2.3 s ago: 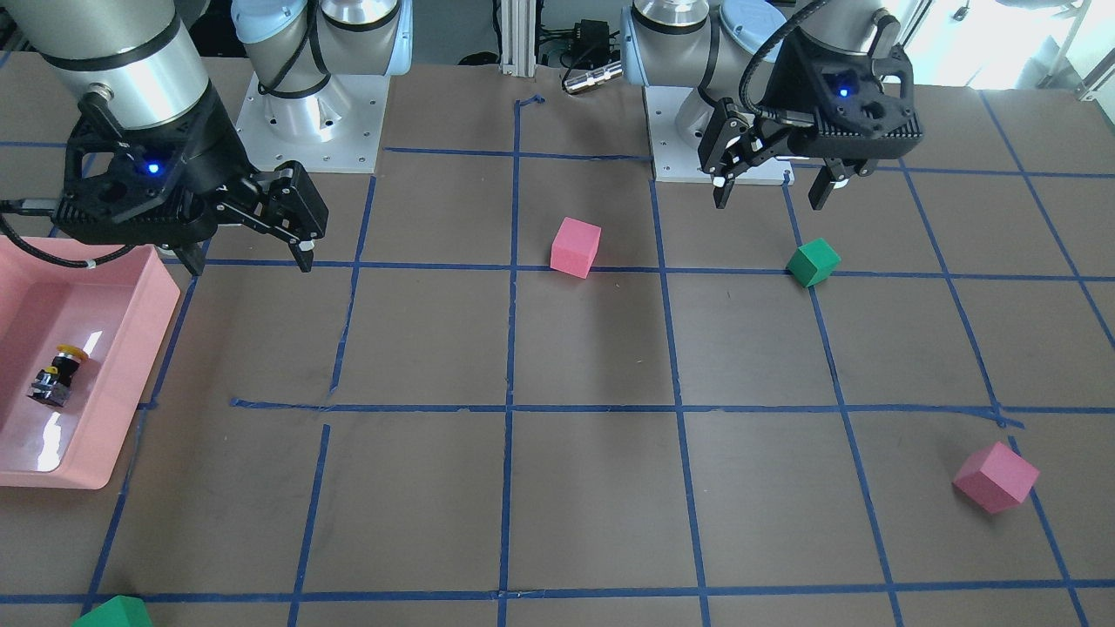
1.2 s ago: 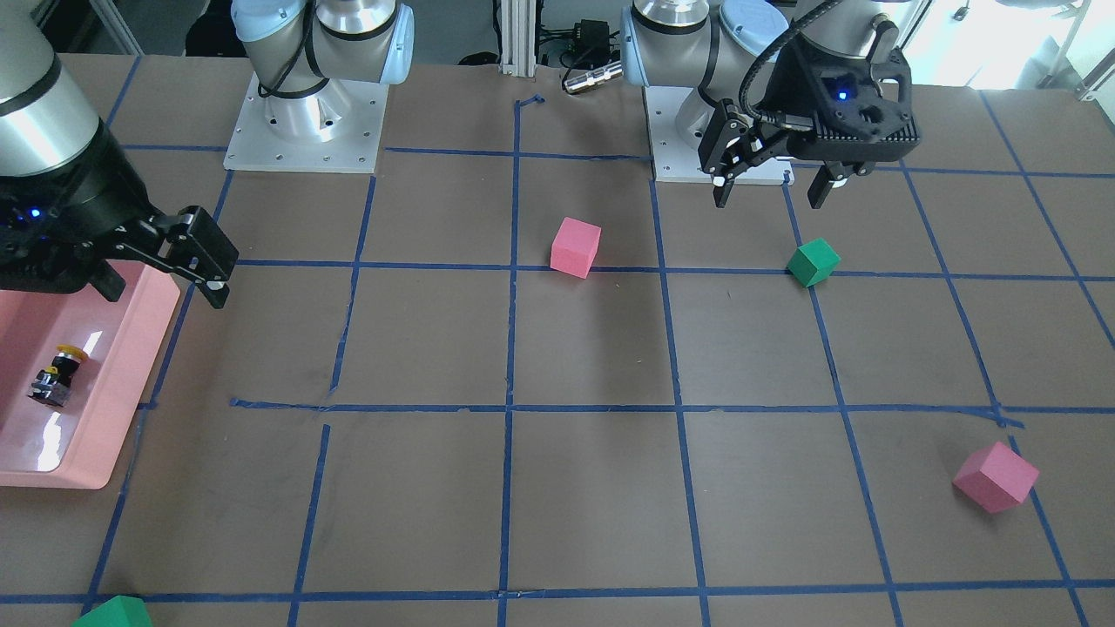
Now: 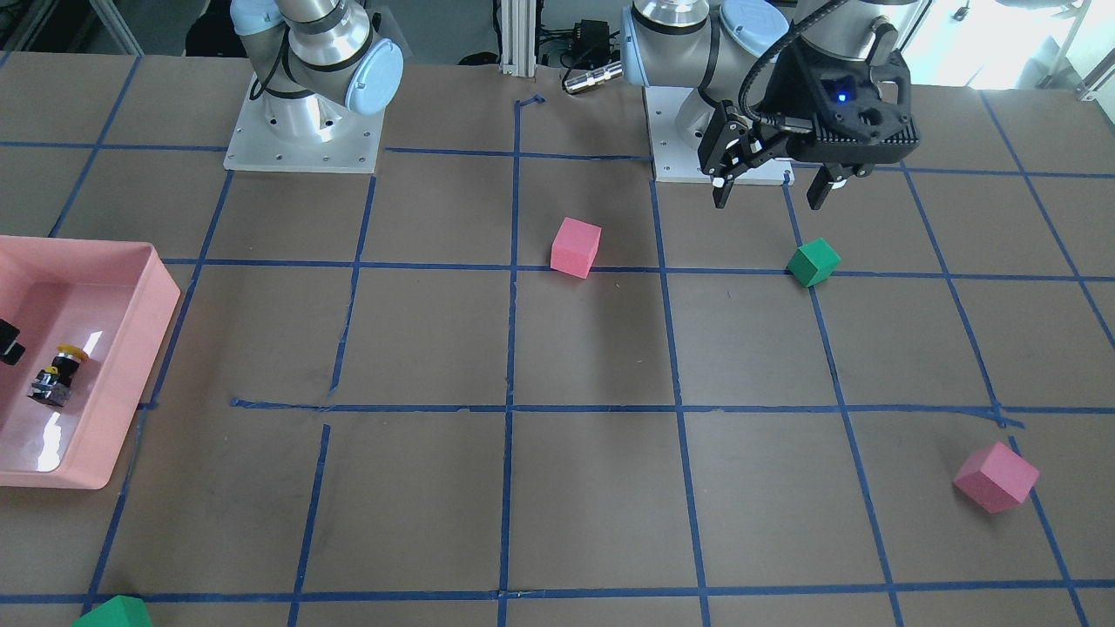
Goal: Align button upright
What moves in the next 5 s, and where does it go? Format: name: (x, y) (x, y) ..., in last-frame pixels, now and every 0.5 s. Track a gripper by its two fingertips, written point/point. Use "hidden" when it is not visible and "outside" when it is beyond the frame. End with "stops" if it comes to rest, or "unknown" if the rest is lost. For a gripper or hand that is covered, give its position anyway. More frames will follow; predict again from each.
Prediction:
yellow-capped black push button: (58, 376) (58, 376) (58, 376) (58, 376) (58, 376) (58, 376) (58, 376) (58, 377) (59, 378) (38, 372) (10, 364)
robot's right gripper: (16, 357)/outside (44, 360)/outside (54, 384)/outside (58, 388)/outside (62, 387)/outside (84, 382)/(21, 375) (88, 381)/(25, 374) (91, 378)/(31, 373) (78, 379)/(48, 376) (51, 375)/(28, 372) (9, 371)/outside

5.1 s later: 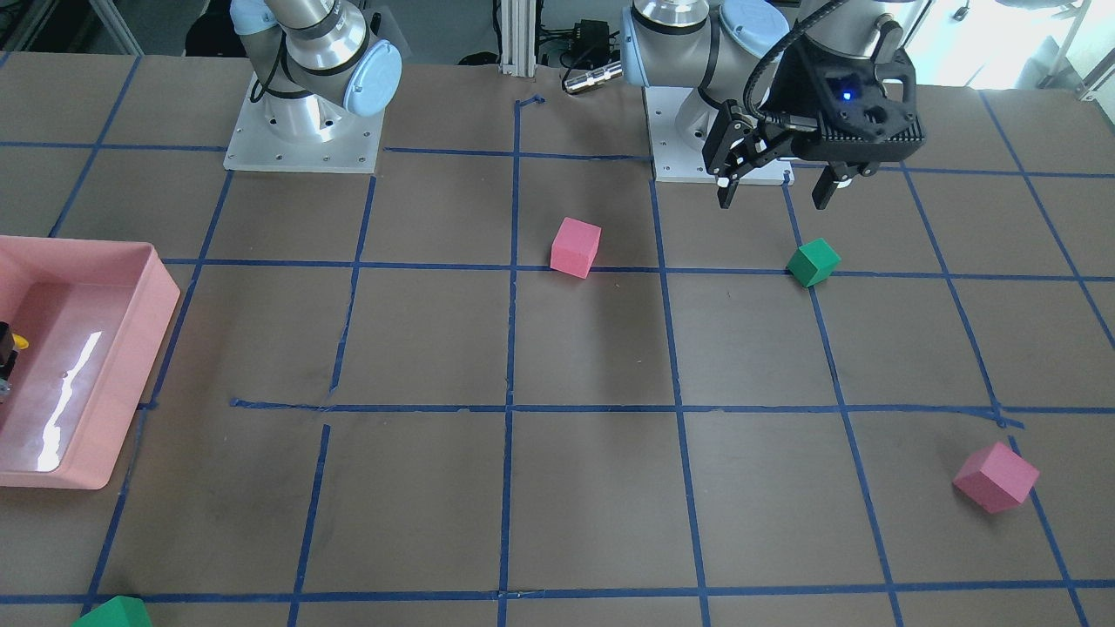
yellow-capped black push button: (5, 362) (32, 371) (166, 387) (350, 407) (448, 418) hidden hidden hidden (521, 404) stops
robot's left gripper: (811, 203)/(724, 203) (811, 203)/(724, 203) (811, 203)/(724, 203) (811, 203)/(724, 203) (811, 204)/(724, 204) (812, 204)/(724, 204) (811, 204)/(724, 204) (812, 204)/(725, 204) (814, 204)/(727, 204) (818, 211)/(730, 211) (797, 248)/(712, 248)
robot's right gripper: (4, 370)/outside (12, 363)/outside (176, 381)/(145, 380) (375, 404)/(348, 402) (493, 409)/(469, 409) (534, 405)/(512, 406) (529, 403)/(507, 404) (531, 399)/(507, 400) (546, 392)/(493, 395) (528, 370)/(457, 376) (412, 298)/(332, 294)

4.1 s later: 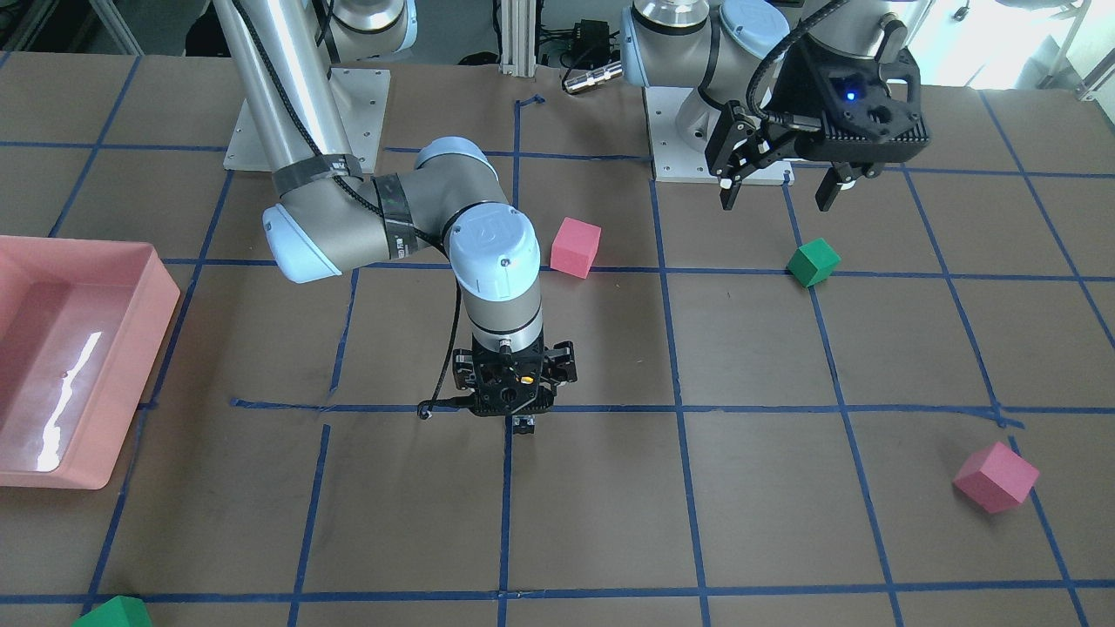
robot's left gripper: (814, 205)/(727, 204) (818, 215)/(730, 215) (782, 265)/(698, 265) (672, 337)/(598, 339) (594, 370)/(524, 370) (567, 383)/(503, 378) (553, 382)/(491, 374) (552, 386)/(496, 378) (536, 392)/(509, 388) (532, 403)/(503, 399) (554, 409)/(523, 411)
robot's right gripper: (549, 388)/(488, 392) (503, 360)/(430, 363) (396, 286)/(316, 280) (368, 280)/(287, 270) (351, 273)/(269, 263) (341, 266)/(256, 255) stops

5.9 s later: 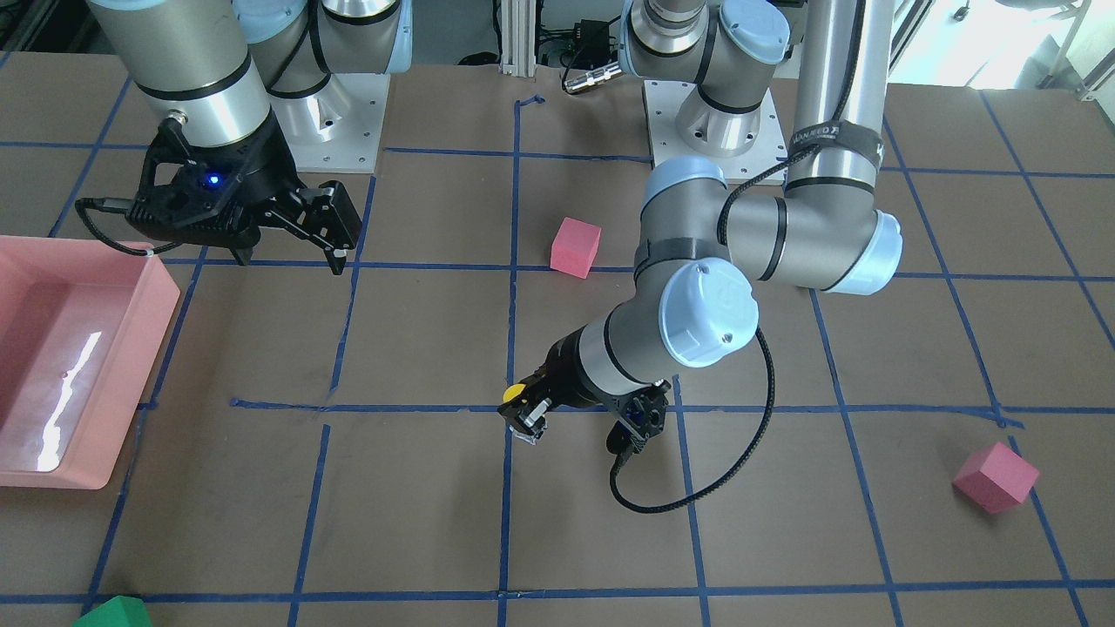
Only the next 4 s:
robot's left gripper: (521, 389)/(504, 412) (500, 406)/(487, 431) (497, 394)/(484, 420) (500, 382)/(488, 408) (515, 367)/(490, 418) (548, 352)/(511, 407) (607, 276)/(547, 309) (676, 231)/(599, 239) (774, 219)/(683, 216)

